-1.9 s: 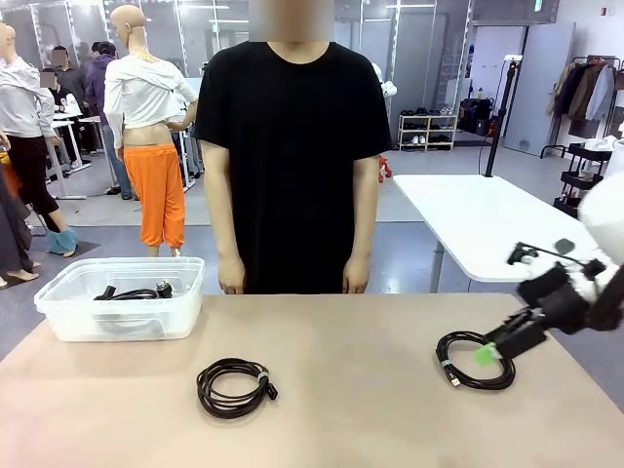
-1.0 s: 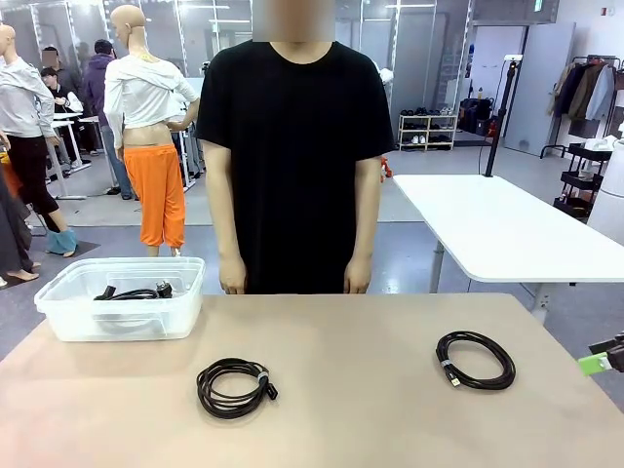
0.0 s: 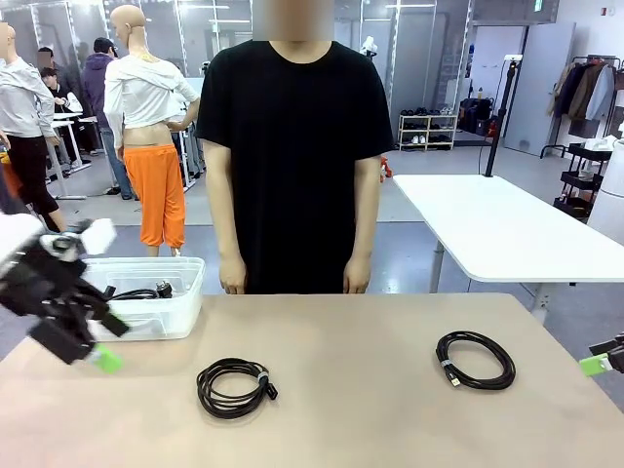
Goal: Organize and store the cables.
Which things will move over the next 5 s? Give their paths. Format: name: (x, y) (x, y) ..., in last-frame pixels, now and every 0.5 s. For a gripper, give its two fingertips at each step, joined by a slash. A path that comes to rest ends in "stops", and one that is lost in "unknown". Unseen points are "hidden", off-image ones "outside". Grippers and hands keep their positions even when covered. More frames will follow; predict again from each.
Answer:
robot's left gripper: (110, 366)/(123, 332) (186, 371)/(192, 337) (180, 373)/(186, 338) (181, 372)/(183, 339) (221, 350)/(197, 329) (250, 350)/(208, 342) (264, 349)/(220, 348) (263, 348)/(218, 348) (274, 364)/(228, 372) (283, 373)/(239, 381) (271, 380)/(253, 383)

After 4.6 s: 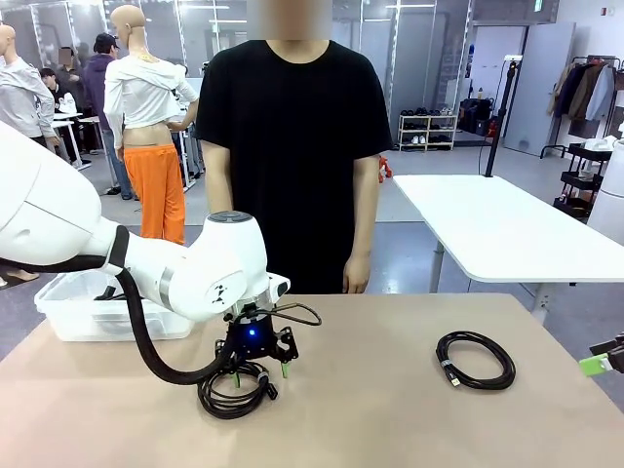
coiled black cable with black plug: (235, 388) (233, 388) (230, 388) (223, 372) (209, 336) (209, 334) (204, 324) (157, 279) (132, 273) (115, 277) (119, 284)
robot's left gripper: (283, 374)/(240, 382) (277, 378)/(246, 384) (265, 382)/(255, 384) (258, 366)/(252, 367) (248, 324)/(239, 325) (248, 326)/(239, 326) (245, 321)/(236, 321) (194, 272)/(186, 272) (142, 253)/(134, 253) (143, 272)/(136, 272) (147, 280)/(133, 280)

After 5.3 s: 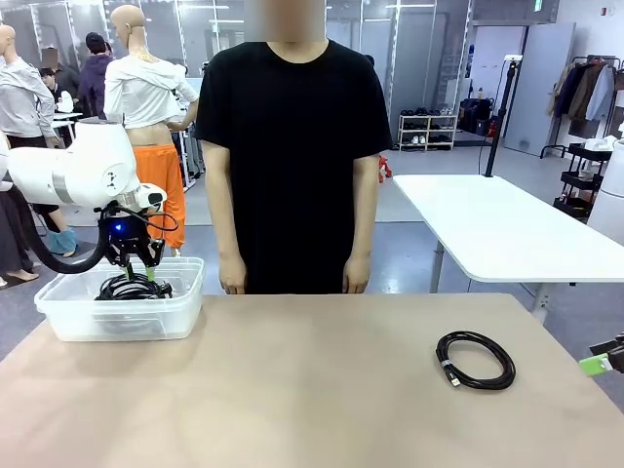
robot's left gripper: (155, 275)/(125, 274) (162, 271)/(126, 271) (163, 269)/(126, 269) (163, 270)/(126, 269) (163, 269)/(126, 268) (149, 249)/(118, 250) (67, 281)/(48, 279) outside outside/(8, 299) outside/(6, 309) outside/(6, 309)
robot's right gripper: (593, 355)/(583, 368) (593, 355)/(583, 368) (593, 355)/(583, 368) (593, 355)/(583, 368) (593, 355)/(583, 368) (593, 355)/(583, 368) (593, 355)/(583, 369) (593, 356)/(583, 369) (593, 356)/(583, 369) (593, 356)/(583, 369) (576, 347)/(561, 360)

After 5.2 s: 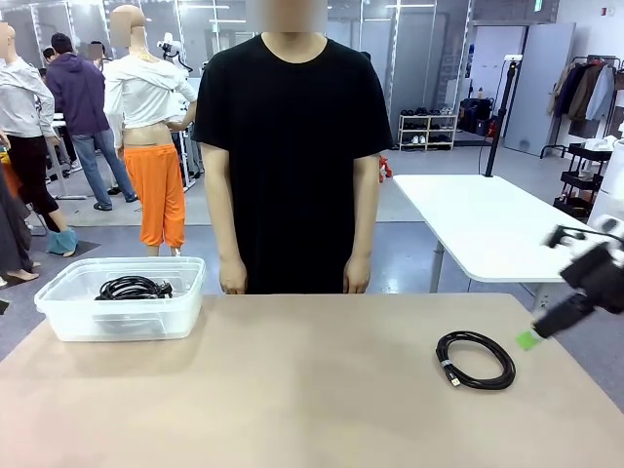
coiled black cable with silver plug: (476, 361) (476, 361) (476, 361) (476, 361) (476, 361) (476, 361) (476, 360) (471, 346) (419, 331) (353, 347) (334, 356)
robot's right gripper: (544, 333)/(524, 346) (491, 327)/(463, 338) (470, 340)/(435, 349) (467, 356)/(429, 362) (466, 364)/(429, 370) (453, 367)/(439, 369) (450, 368)/(442, 370) (443, 349)/(435, 350) (392, 331)/(384, 332) (318, 357)/(311, 358) (305, 367)/(286, 372)

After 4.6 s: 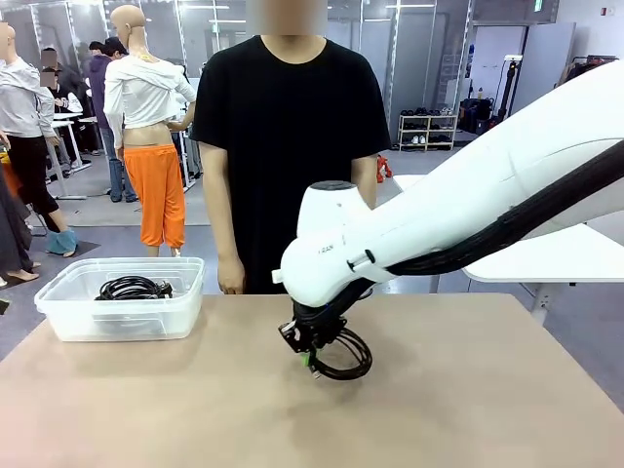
coiled black cable with silver plug: (339, 352) (333, 358) (327, 363) (323, 367) stops
robot's left gripper: outside/(6, 309) outside/(6, 309) outside/(6, 309) outside/(3, 311) (85, 255)/(82, 255) (160, 275)/(141, 270) (218, 307)/(188, 298) (260, 318)/(225, 307) (267, 325)/(231, 315) (267, 325)/(231, 315) (274, 339)/(234, 332)
robot's right gripper: (311, 361)/(304, 363) (310, 364)/(281, 372) (322, 354)/(282, 363) (373, 327)/(337, 336) (484, 318)/(463, 330) (578, 313)/(575, 335) outside outside outside outside outside

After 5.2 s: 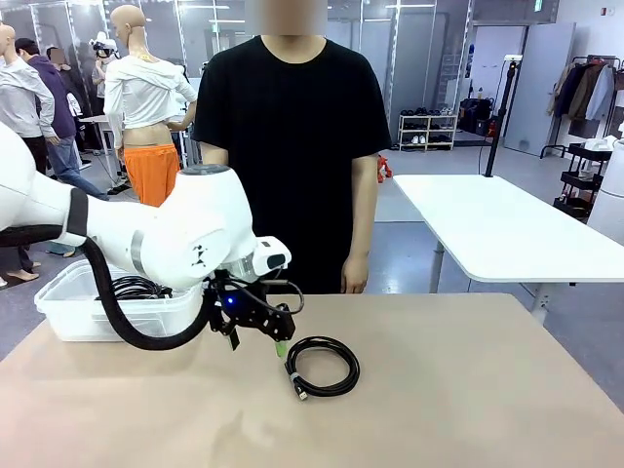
coiled black cable with silver plug: (323, 367) (323, 367) (323, 367) (323, 367) (322, 368) (322, 371) (313, 335) (301, 319) (290, 302) (245, 287) (193, 273)
robot's left gripper: (280, 350)/(238, 343) (301, 363)/(256, 361) (310, 365)/(266, 365) (310, 372)/(272, 374) (302, 378)/(275, 380) (293, 376)/(286, 377) (285, 335)/(277, 335) (262, 293)/(255, 292) (260, 293)/(252, 292) (245, 285)/(238, 284) (170, 252)/(163, 252)

